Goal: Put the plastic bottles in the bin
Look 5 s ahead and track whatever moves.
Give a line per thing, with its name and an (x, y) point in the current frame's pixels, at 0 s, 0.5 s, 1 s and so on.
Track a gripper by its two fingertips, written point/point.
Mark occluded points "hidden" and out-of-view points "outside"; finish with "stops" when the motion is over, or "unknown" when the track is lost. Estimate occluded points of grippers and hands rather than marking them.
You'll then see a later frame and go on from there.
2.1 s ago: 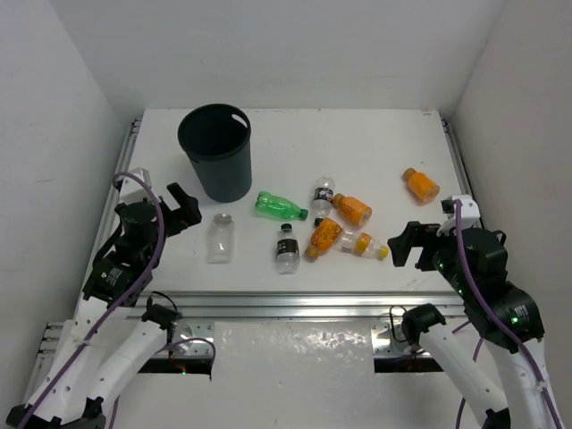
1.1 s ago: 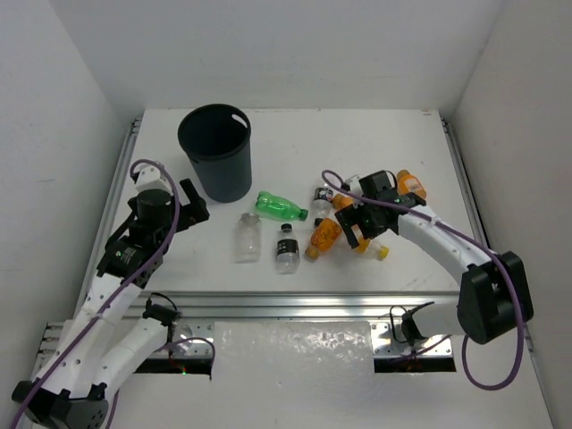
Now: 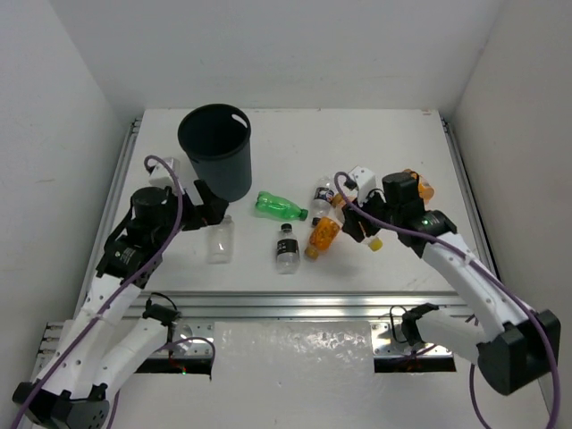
clear bottle with yellow cap: (361, 231) (321, 228) (312, 235) (247, 163) (215, 120) (229, 130) hidden hidden hidden hidden hidden
orange patterned bottle: (322, 238) (325, 241) (332, 246) (334, 248) (334, 248) (334, 248) (335, 250) (327, 253) (309, 247) (308, 241) (279, 201)
clear wide jar with silver lid: (220, 239) (230, 238) (243, 238) (234, 238) (225, 238) (230, 238) (242, 238) (237, 238) (226, 238) (228, 238) (240, 238)
robot's left gripper: (200, 206)/(229, 202) (296, 220)/(311, 232) (309, 217)/(316, 224) (241, 144)/(257, 140) (186, 88)/(202, 77) (181, 123)/(212, 107) (172, 170)/(204, 158) (195, 182)/(226, 174) (294, 214)/(317, 225) (306, 229)/(321, 237) (271, 172)/(290, 172)
robot's right gripper: (343, 228)/(356, 216) (299, 245)/(301, 230) (296, 245)/(296, 230) (303, 228)/(322, 212) (317, 223)/(343, 217) (316, 222)/(344, 233) (319, 237)/(345, 251) (323, 249)/(341, 253) (300, 264)/(306, 245) (301, 255)/(309, 235) (309, 238)/(332, 213)

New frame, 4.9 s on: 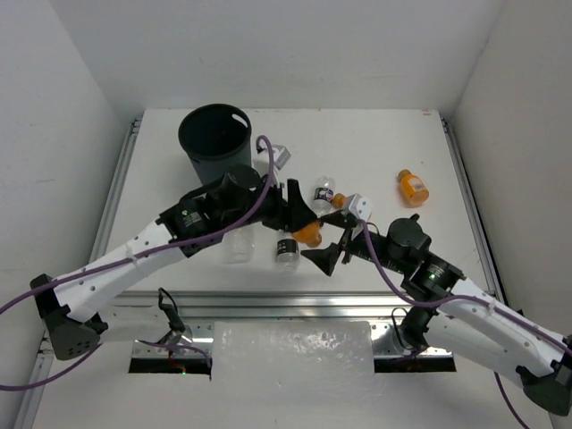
orange patterned bottle: (305, 231) (203, 113) (208, 146) hidden hidden hidden hidden hidden hidden hidden hidden
orange juice bottle: (413, 187) (413, 187) (412, 188) (413, 188) (409, 188) (378, 182) (324, 207) (319, 206) (290, 156) (213, 101) (225, 135)
robot's left gripper: (298, 209)/(314, 214) (180, 94)/(199, 83) (189, 121)/(218, 106) (187, 156)/(217, 147) (195, 160)/(224, 152) (217, 159)/(243, 155) (299, 186)/(312, 197) (323, 200)/(328, 205) (286, 147)/(299, 147) (196, 94)/(219, 82) (184, 117)/(216, 103)
robot's right gripper: (302, 250)/(319, 220) (344, 199)/(378, 192) (390, 183)/(421, 182) (400, 191)/(429, 185) (395, 193)/(422, 186) (371, 190)/(388, 187) (311, 225)/(315, 206) (311, 224)/(314, 205) (319, 220)/(336, 195) (335, 208)/(364, 200) (349, 202)/(374, 195)

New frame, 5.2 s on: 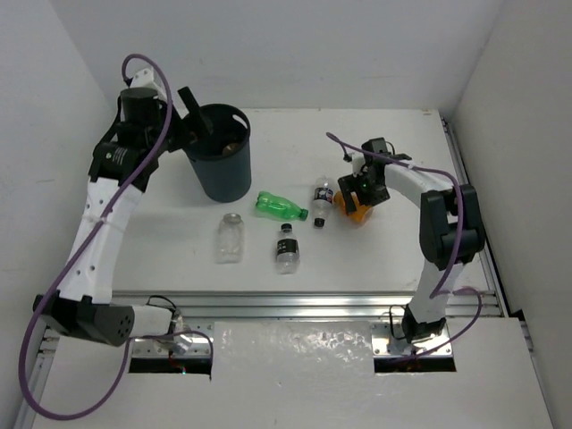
orange juice bottle: (354, 207) (350, 200) (338, 194) (307, 175) (243, 128) (204, 119) (212, 144) stops
clear bottle with dark blue label: (323, 200) (323, 200) (323, 200) (323, 200) (323, 200) (324, 200) (327, 201) (324, 212) (323, 216) (280, 174) (199, 107)
robot's left gripper: (178, 135)/(210, 122) (227, 167)/(258, 163) (309, 179)/(326, 192) (339, 191)/(350, 198) (188, 100)/(206, 90) (186, 111)/(215, 94) (173, 149)/(202, 132) (265, 179)/(292, 180) (314, 203)/(333, 213) (297, 170)/(315, 172) (181, 88)/(198, 77)
robot's right gripper: (349, 213)/(369, 206) (369, 202)/(384, 198) (334, 211)/(340, 202) (330, 218)/(335, 199) (337, 203)/(359, 197) (322, 195)/(348, 198) (320, 199)/(337, 201) (320, 213)/(328, 207) (314, 228)/(316, 215) (315, 219)/(329, 197) (320, 222)/(339, 210)

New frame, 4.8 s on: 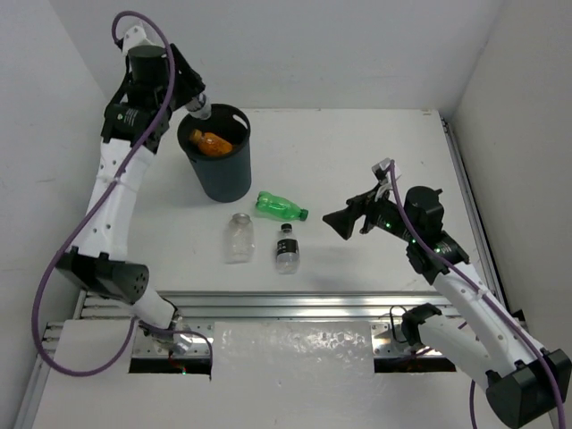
clear bottle with dark blue label: (196, 101) (206, 119) (230, 135) (216, 152) (214, 152) (214, 152) (214, 152) (213, 153) (213, 153) (213, 153) hidden
clear bottle with black label: (287, 249) (287, 249) (288, 249) (292, 248) (299, 243) (278, 202) (225, 127) (225, 131) stops
green bottle: (281, 206) (281, 206) (281, 206) (281, 206) (281, 206) (281, 206) (281, 206) (281, 206) (282, 207) (288, 208) (301, 207)
robot's left gripper: (182, 89)/(200, 78) (190, 110)/(218, 94) (153, 116)/(187, 98) (229, 185)/(256, 182) (294, 227)/(316, 236) (295, 201)/(307, 203) (193, 77)/(205, 71) (190, 109)/(221, 96) (152, 147)/(187, 135) (210, 176)/(236, 173) (288, 196)/(310, 202)
robot's right gripper: (324, 216)/(344, 202) (293, 245)/(317, 238) (274, 254)/(301, 248) (290, 260)/(299, 254) (297, 255)/(303, 243) (301, 255)/(319, 224) (312, 247)/(336, 224) (302, 217)/(325, 198) (280, 217)/(292, 196) (297, 213)/(301, 208) (304, 221)/(307, 214)

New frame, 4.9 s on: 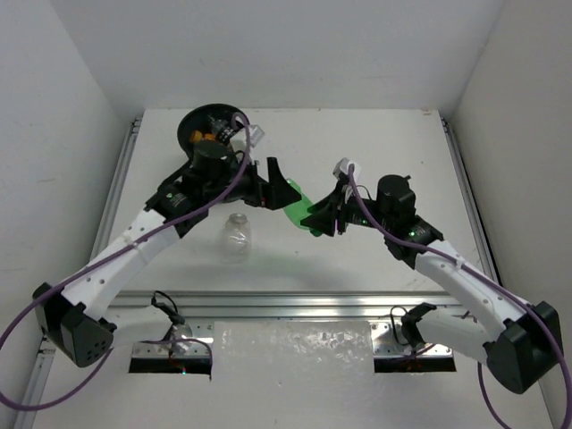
green bottle: (300, 207) (283, 184) (198, 98) (200, 128) (200, 138) (199, 139) (199, 139) (199, 139) (199, 139) (202, 141) (203, 143)
clear wide jar with silver lid: (236, 238) (239, 238) (237, 238) (238, 238) (238, 238) (240, 236) (271, 231) (293, 215) (253, 133) (219, 117) (227, 124)
robot's left gripper: (279, 191)/(301, 197) (294, 177)/(308, 179) (188, 82)/(205, 72) (191, 118)/(223, 106) (143, 110)/(179, 91) (147, 175)/(183, 161) (217, 202)/(243, 197) (289, 224)/(303, 229) (264, 151)/(287, 148) (207, 103)/(230, 95) (217, 134)/(239, 129)
robot's right gripper: (303, 219)/(306, 212) (306, 222)/(321, 199) (312, 223)/(333, 208) (286, 237)/(307, 223) (240, 245)/(266, 235) (225, 243)/(252, 237) (266, 254)/(282, 238) (285, 247)/(298, 224) (311, 228)/(339, 210) (358, 237)/(391, 229) (353, 241)/(386, 232)

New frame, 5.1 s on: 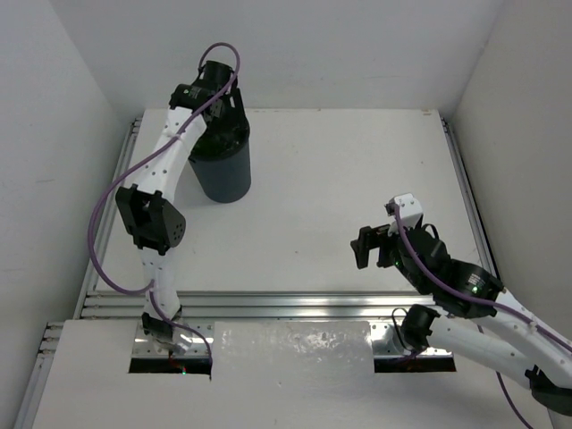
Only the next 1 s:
robot's left gripper: (216, 134)/(240, 128) (180, 100)/(215, 87) (138, 200)/(172, 186)
robot's right gripper: (352, 242)/(385, 232) (349, 244)/(382, 233) (375, 230)/(413, 222)

